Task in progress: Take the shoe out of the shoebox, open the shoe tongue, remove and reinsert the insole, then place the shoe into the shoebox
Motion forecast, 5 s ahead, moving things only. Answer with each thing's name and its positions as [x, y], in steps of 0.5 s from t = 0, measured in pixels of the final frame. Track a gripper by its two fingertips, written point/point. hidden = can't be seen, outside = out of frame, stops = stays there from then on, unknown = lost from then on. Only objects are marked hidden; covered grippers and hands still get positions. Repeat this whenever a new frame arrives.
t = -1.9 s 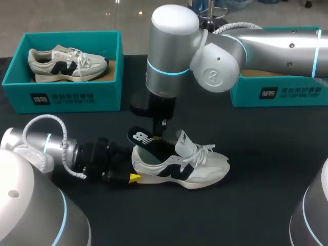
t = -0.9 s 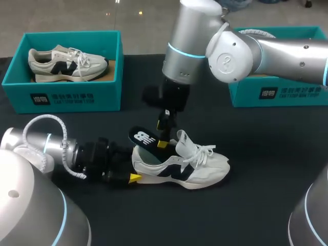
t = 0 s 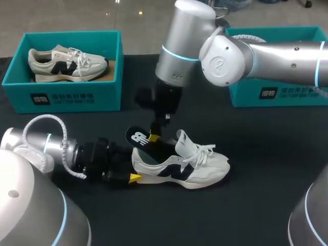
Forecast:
black and blue insole: [166, 153] [156, 131] [155, 95] [156, 87] [150, 79] [156, 74] [158, 74] [162, 72] [168, 69] stops
robot's right gripper: [151, 141]/[151, 141] [144, 117]/[144, 117] [142, 72]/[143, 72] [145, 71]/[146, 71] [140, 59]/[141, 59] [150, 53]/[151, 53] [151, 51]/[152, 51] [161, 47]/[161, 47] [169, 43]/[170, 43] stops

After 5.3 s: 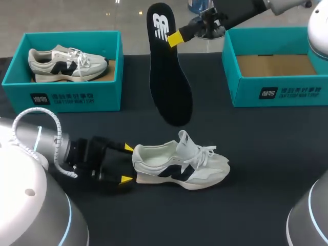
black and blue insole: [170, 69] [170, 69] [170, 69] [170, 69] [173, 66] [178, 62] [183, 58] stops
robot's left gripper: [133, 155]/[131, 179] [125, 148]/[119, 172] [130, 145]/[122, 168] [133, 143]/[125, 166] [135, 139]/[129, 162] [136, 139]/[130, 162] [136, 138]/[129, 161] [136, 138]/[129, 161] [142, 132]/[136, 155] [159, 132]/[154, 154] [164, 145]/[161, 162]
robot's right gripper: [170, 42]/[170, 42] [170, 42]/[170, 42] [170, 42]/[170, 42] [170, 42]/[170, 42] [169, 42]/[170, 42] [176, 31]/[176, 31] [184, 30]/[185, 30] stops

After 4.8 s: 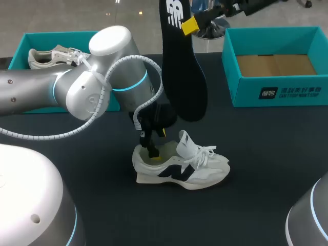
white sneaker with black markings: [181, 167] [181, 167] [181, 168] [178, 164] [172, 166] [166, 173] [171, 177] [174, 178] stops
robot's left gripper: [162, 138]/[158, 159] [163, 153]/[161, 162] [163, 157]/[163, 159] [166, 147]/[165, 148] [168, 142]/[166, 142] [173, 151]/[171, 152] [178, 156]/[177, 156] [189, 155]/[178, 156] [188, 127]/[164, 140] [166, 107]/[148, 129] [160, 104]/[151, 131]

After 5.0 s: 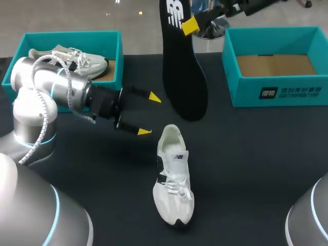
black and blue insole: [183, 59] [183, 59] [183, 59] [183, 59] [184, 62] [188, 80] [193, 99] [201, 104] [207, 102] [188, 103] [169, 100]
robot's left gripper: [160, 104]/[151, 131] [158, 97]/[154, 123] [162, 81]/[162, 109] [169, 67]/[169, 94] [168, 66]/[169, 94] [167, 68]/[168, 94] [168, 76]/[169, 99] [167, 79]/[168, 101] [164, 79]/[165, 101] [168, 83]/[169, 104] [172, 86]/[173, 105]
robot's right gripper: [184, 31]/[184, 31] [184, 31]/[184, 31] [184, 31]/[184, 31] [184, 31]/[184, 31] [184, 31]/[184, 31] [192, 44]/[192, 44] [200, 72]/[200, 72] [209, 76]/[209, 76] [214, 74]/[214, 74] [194, 75]/[194, 76] [174, 73]/[174, 73]

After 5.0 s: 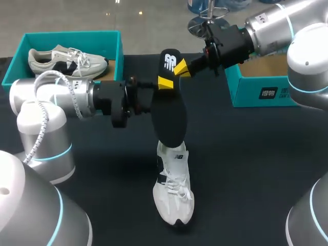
black and blue insole: [169, 100] [168, 101] [168, 101] [170, 102] [172, 102] [174, 103] [173, 104] [173, 102] [168, 101] [163, 93] [161, 86]
robot's left gripper: [172, 86]/[173, 105] [173, 93]/[173, 97] [173, 95]/[173, 96] [174, 97]/[174, 98] [177, 95]/[177, 97] [178, 96]/[178, 97] [178, 96]/[178, 98] [177, 94]/[177, 96] [171, 98]/[171, 100] [167, 95]/[167, 97] [166, 92]/[165, 94]
robot's right gripper: [174, 73]/[174, 73] [174, 76]/[174, 77] [176, 75]/[178, 79] [185, 59]/[202, 70] [185, 61]/[209, 59] [185, 60]/[214, 50] stops

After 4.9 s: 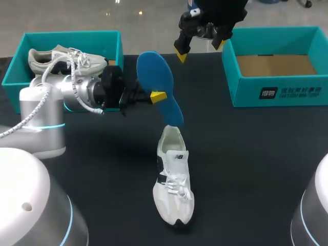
black and blue insole: [160, 87] [165, 81] [167, 82] [166, 86] [165, 88] [165, 89] [165, 90] [165, 91] [165, 91] [163, 83] [158, 82]
robot's left gripper: [166, 93]/[165, 94] [170, 88]/[170, 89] [174, 87]/[174, 87] [170, 89]/[169, 88] [169, 89]/[169, 88] [169, 89]/[169, 89] [169, 91]/[169, 90] [170, 92]/[169, 91] [170, 92]/[169, 91] [169, 86]/[169, 85] [162, 92]/[162, 93]

